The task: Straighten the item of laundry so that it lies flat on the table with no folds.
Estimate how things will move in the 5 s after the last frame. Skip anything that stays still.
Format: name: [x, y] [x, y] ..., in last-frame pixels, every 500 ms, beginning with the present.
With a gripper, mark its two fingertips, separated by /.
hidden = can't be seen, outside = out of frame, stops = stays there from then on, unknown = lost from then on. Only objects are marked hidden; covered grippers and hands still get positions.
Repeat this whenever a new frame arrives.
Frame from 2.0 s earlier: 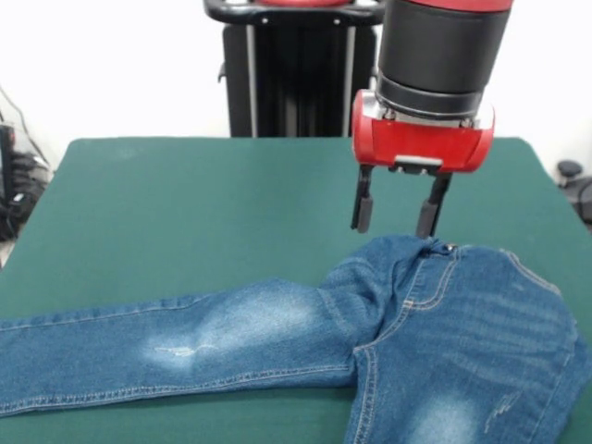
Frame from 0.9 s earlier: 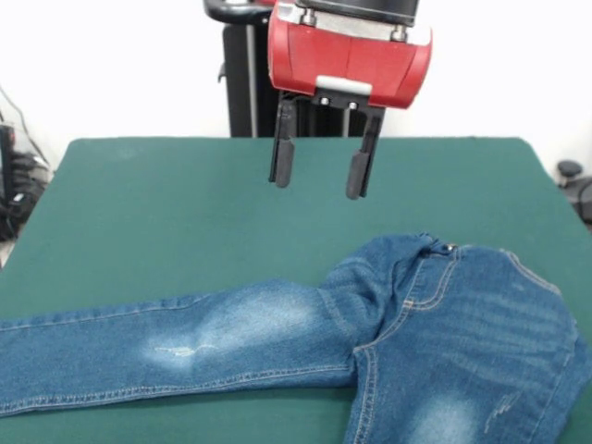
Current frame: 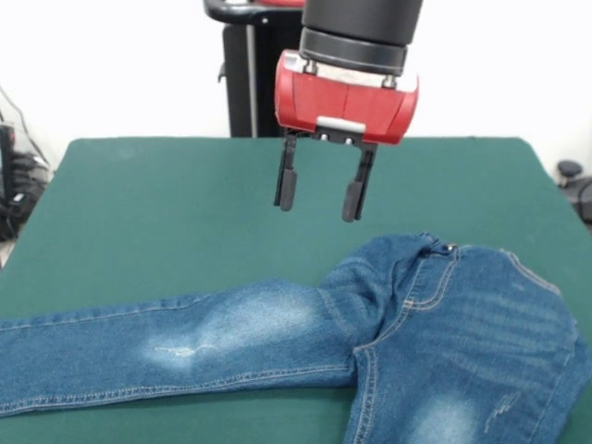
gripper: [342, 217]/[292, 208] [344, 223]/[296, 214] [376, 223]/[327, 215] [431, 223]/[382, 216] [435, 225]/[385, 219] [407, 257]/[362, 250] [383, 285]/[342, 278] [396, 288]/[356, 281] [432, 260]/[390, 254] [448, 237]/[404, 231] [428, 239]/[383, 232]

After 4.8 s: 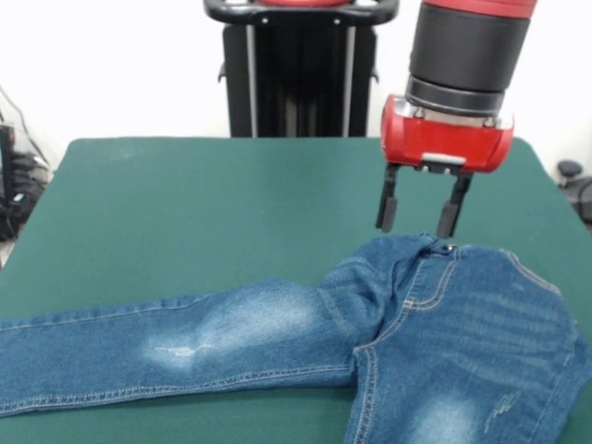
gripper: [440, 237]/[395, 231] [412, 244]/[367, 237] [426, 247]/[381, 239] [484, 240]/[436, 230] [480, 238]/[433, 225] [456, 239]/[410, 226] [447, 240]/[402, 227] [433, 252]/[390, 238] [418, 266]/[377, 251] [409, 267]/[370, 252] [420, 268]/[381, 254]

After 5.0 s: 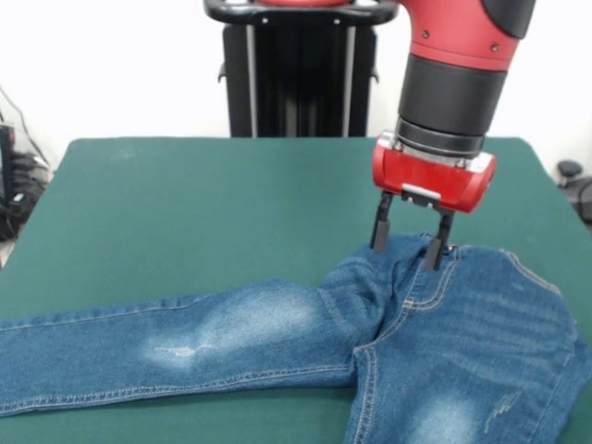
gripper: [420, 268]/[380, 254] [431, 271]/[392, 256] [429, 277]/[389, 263] [428, 295]/[389, 280] [415, 304]/[379, 290] [425, 291]/[389, 277] [442, 278]/[404, 265] [447, 275]/[409, 262] [446, 277]/[409, 264] [444, 279]/[407, 266] [456, 280]/[420, 269]

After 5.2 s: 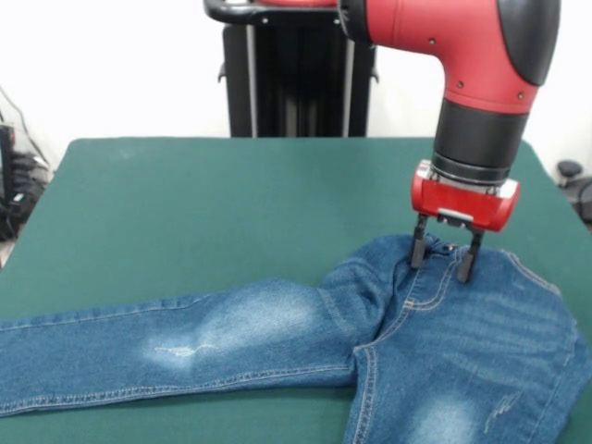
gripper: [456, 281]/[420, 269] [459, 282]/[422, 271] [450, 283]/[414, 271] [441, 284]/[406, 272] [437, 287]/[402, 274] [442, 290]/[406, 278] [441, 289]/[405, 277] [424, 283]/[420, 282] stops

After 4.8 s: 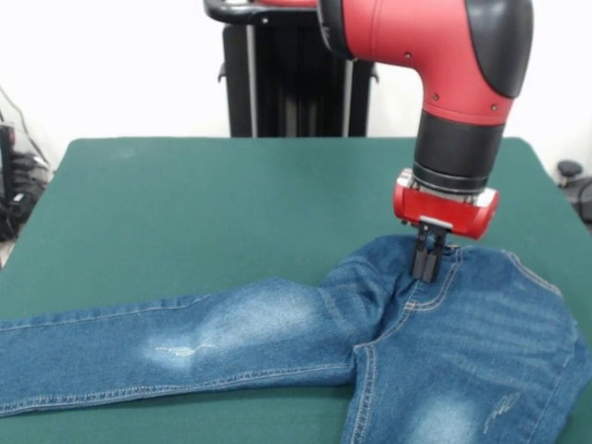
gripper: [421, 281]/[421, 281] [429, 279]/[429, 279] [453, 273]/[453, 273] [478, 276]/[443, 266] [478, 276]/[442, 266] [478, 276]/[442, 265] [476, 276]/[440, 266] [460, 279]/[425, 268] [436, 283]/[401, 271] [434, 283]/[399, 271] [428, 281]/[405, 273]

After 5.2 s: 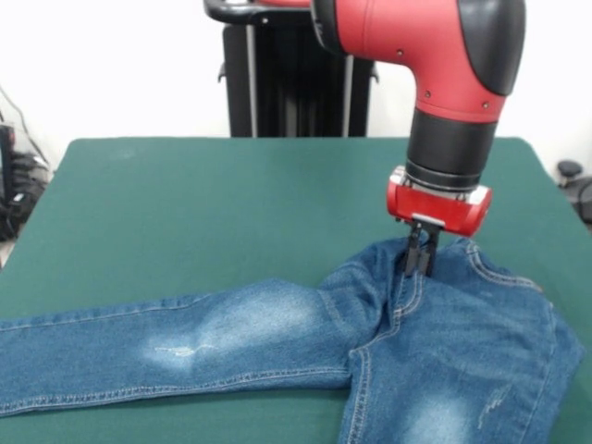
blue denim jeans: [345, 340] [344, 340] [344, 340] [347, 339] [352, 335] [357, 331] [362, 325] [361, 323] [352, 317] [348, 307] [349, 296]
gripper: [417, 278]/[415, 278] [413, 278]/[413, 278] [413, 278]/[413, 278] [426, 274]/[426, 274] [452, 263]/[452, 263] [467, 246]/[467, 246] [477, 225]/[477, 225] [476, 210]/[476, 210] [449, 189]/[449, 189] [435, 163]/[435, 163] [440, 131]/[440, 131]

